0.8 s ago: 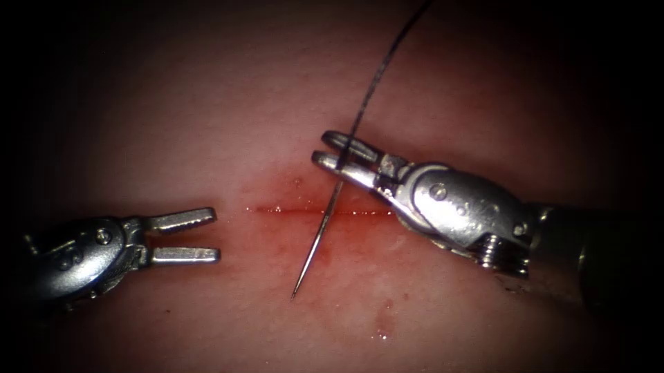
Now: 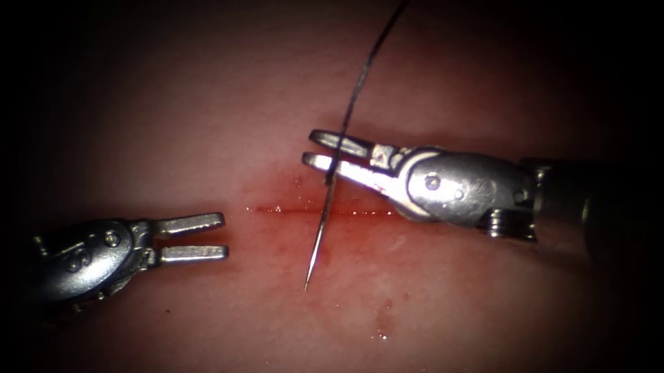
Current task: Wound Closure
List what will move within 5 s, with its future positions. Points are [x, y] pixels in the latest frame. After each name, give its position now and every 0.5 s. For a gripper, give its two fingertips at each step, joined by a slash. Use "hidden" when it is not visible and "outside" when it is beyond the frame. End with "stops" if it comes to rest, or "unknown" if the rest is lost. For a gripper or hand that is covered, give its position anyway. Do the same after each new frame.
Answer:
curved suture needle: [323, 221] [322, 156] [314, 121] [308, 118] [300, 130] [291, 148] [287, 172] [282, 197] [280, 211] [284, 208] [286, 177]
black suture thread: [358, 85] [336, 63] [319, 56] [312, 62] [314, 74] [318, 87] [331, 100] [337, 112] [334, 119] [337, 121] [313, 96]
left gripper: [223, 219]/[227, 252] [242, 219]/[245, 238] [267, 222]/[269, 235] [295, 229]/[297, 241] [311, 235]/[313, 245] [316, 240]/[316, 249] [302, 244]/[302, 254] [291, 246]/[291, 256] [287, 247]/[287, 257] [287, 246]/[287, 257] [292, 246]/[292, 256]
right gripper: [311, 135]/[304, 157] [301, 79]/[296, 102] [287, 54]/[284, 75] [281, 57]/[278, 78] [273, 74]/[272, 92] [264, 94]/[263, 111] [262, 116]/[262, 132] [260, 144]/[260, 160] [261, 160]/[258, 179] [268, 157]/[262, 181] [271, 128]/[262, 151]

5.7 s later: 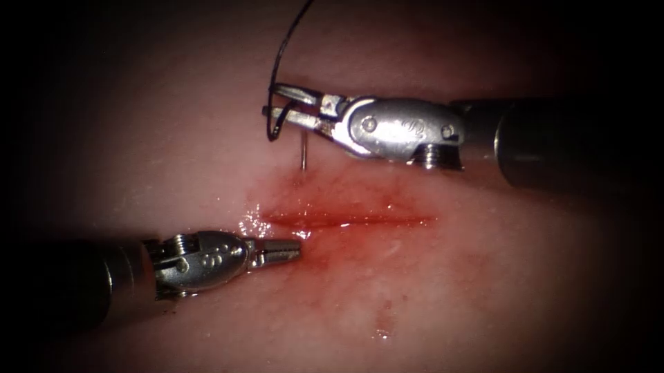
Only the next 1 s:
black suture thread: [278, 62] [266, 57] [258, 54]
right gripper: [274, 88]/[264, 110] [267, 80]/[258, 104] [264, 75]/[255, 100]

